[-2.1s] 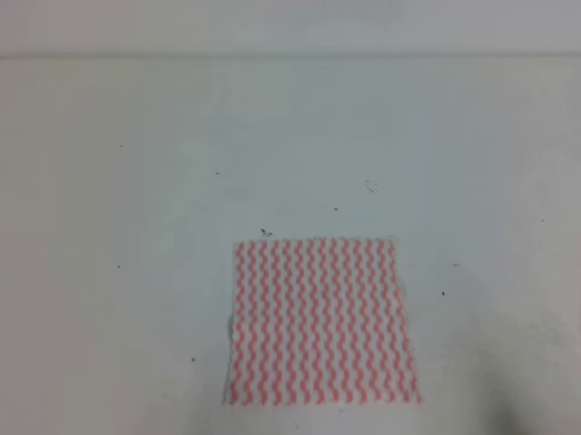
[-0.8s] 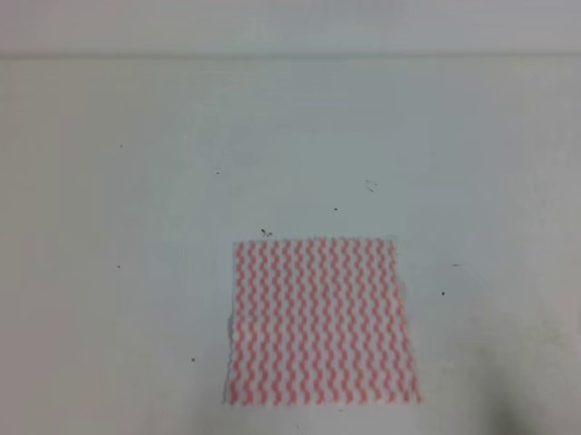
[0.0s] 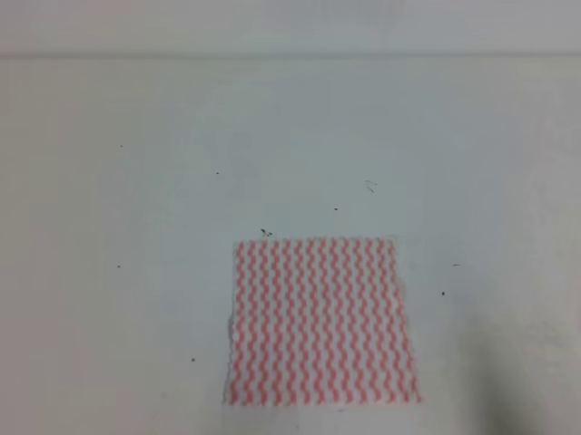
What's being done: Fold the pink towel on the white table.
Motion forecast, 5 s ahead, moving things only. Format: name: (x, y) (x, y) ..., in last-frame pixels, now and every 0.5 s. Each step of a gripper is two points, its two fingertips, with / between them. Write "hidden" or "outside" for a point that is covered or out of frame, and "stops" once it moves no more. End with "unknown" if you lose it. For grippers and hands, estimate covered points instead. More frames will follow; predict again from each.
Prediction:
robot's left gripper: outside outside outside outside (117, 260)/(117, 260) (167, 271)/(168, 271) (186, 281)/(187, 281) (187, 282)/(188, 282) (189, 283)/(190, 283) (192, 286)/(193, 286) (194, 287)/(195, 287)
robot's right gripper: outside outside outside outside outside (503, 321)/(503, 321) (423, 357)/(424, 358) (405, 384)/(433, 393) (399, 376)/(439, 390) (398, 379)/(442, 395) (397, 399)/(441, 417)

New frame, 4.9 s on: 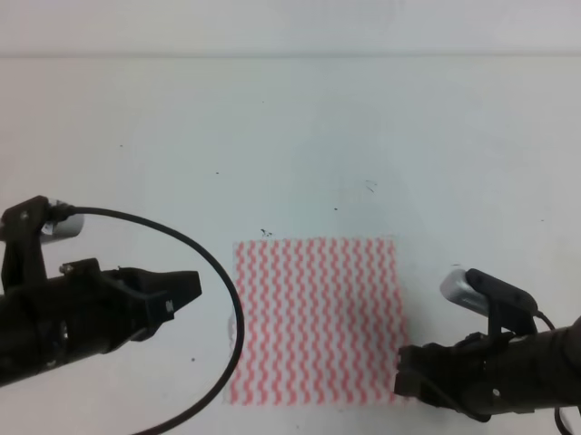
pink zigzag towel: (320, 324) (320, 324) (320, 323) (317, 321) (312, 317) (308, 310) (307, 304) (309, 298) stops
robot's left gripper: (194, 286)/(194, 286) (194, 287)/(195, 287) (193, 288)/(194, 289) (190, 292)/(190, 292) (186, 298)/(186, 298) (190, 305)/(191, 305) (217, 330)/(218, 331) (222, 332)/(246, 367) (222, 331)/(255, 390) (219, 345)/(249, 400) (232, 363)/(241, 382)
robot's right gripper: (397, 394)/(441, 412) (402, 412)/(438, 428) (411, 408)/(414, 410) (376, 371)/(376, 371) (356, 347)/(356, 347) (362, 311)/(362, 311) (362, 293)/(363, 293) (362, 281)/(362, 282) stops

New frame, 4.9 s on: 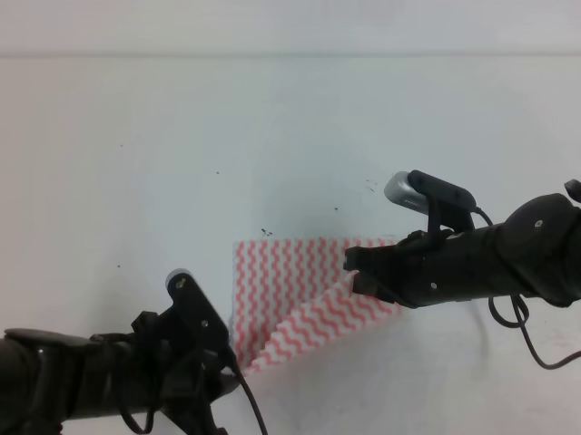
pink zigzag towel: (310, 295) (313, 291) (316, 288) (317, 285) (318, 284) (318, 281) (318, 276) (318, 276) (319, 273) stops
robot's left gripper: (228, 358)/(243, 387) (246, 361)/(246, 362) (244, 323)/(244, 324) (246, 297)/(247, 297) (246, 301)/(246, 301) (246, 282)/(246, 283) (247, 271)/(247, 271) (247, 271)/(247, 271) (248, 258)/(249, 258) stops
robot's right gripper: (361, 282)/(361, 282) (361, 282)/(361, 282) (367, 275)/(367, 275) (384, 266)/(384, 266) (384, 268)/(384, 268) (389, 270)/(389, 270) (390, 252)/(390, 252) (384, 255)/(385, 255) (381, 242)/(381, 242) (392, 235)/(392, 235) (384, 244)/(385, 244)

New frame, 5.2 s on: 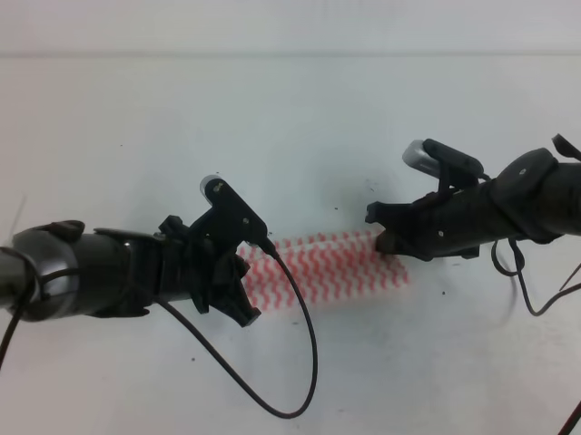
robot's left gripper: (248, 261)/(248, 261) (248, 261)/(248, 261) (244, 256)/(252, 265) (237, 218)/(262, 241) (286, 228)/(289, 230) (300, 265)/(300, 266) (294, 268)/(295, 268) (293, 268)/(293, 268) (293, 267)/(293, 268) (290, 253)/(290, 254) (271, 231)/(271, 231)
robot's right gripper: (383, 245)/(383, 245) (383, 246)/(383, 246) (383, 246)/(383, 246) (382, 246)/(383, 246) (382, 247)/(382, 247) (377, 242)/(382, 244) (361, 202)/(392, 217) (359, 199)/(369, 204) (372, 218)/(372, 219) (387, 210)/(387, 210) (379, 215)/(379, 215)

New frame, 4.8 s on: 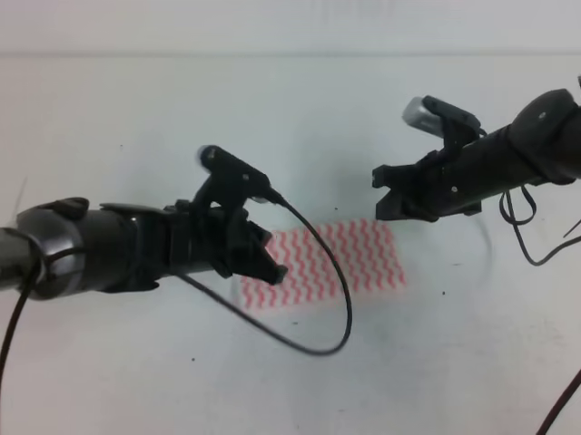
robot's left gripper: (278, 236)/(278, 236) (265, 231)/(266, 231) (276, 278)/(276, 279) (269, 288)/(269, 288) (261, 288)/(261, 288) (253, 302)/(253, 302) (252, 302)/(253, 302) (252, 302)/(253, 302) (252, 302)/(253, 302) (251, 304)/(251, 305) (257, 284)/(257, 285)
robot's right gripper: (380, 211)/(380, 211) (392, 218)/(392, 218) (399, 231)/(399, 231) (398, 235)/(398, 235) (397, 239)/(397, 239) (392, 246)/(392, 246) (389, 271)/(389, 271) (381, 271)/(381, 271) (362, 271)/(362, 271) (376, 290)/(376, 290) (363, 264)/(363, 264)

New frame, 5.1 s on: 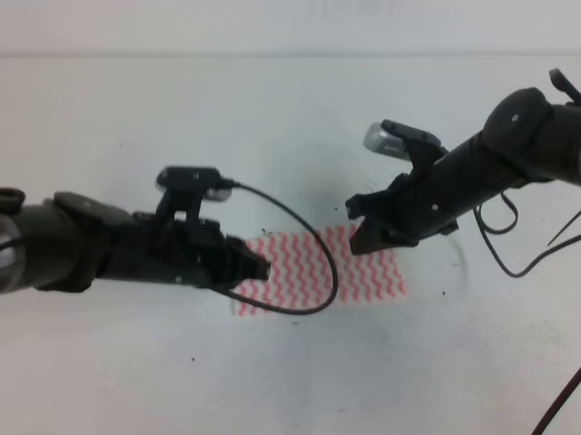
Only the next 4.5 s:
robot's left gripper: (258, 275)/(259, 275) (263, 258)/(263, 258) (257, 268)/(257, 268) (255, 274)/(256, 274) stops
robot's right gripper: (362, 256)/(362, 256) (383, 246)/(383, 246) (386, 247)/(386, 247) (392, 245)/(408, 248) (384, 246)/(419, 255) (381, 245)/(415, 255) (377, 252)/(411, 263) (373, 260)/(406, 271) (384, 269)/(402, 274) (387, 269)/(397, 272)

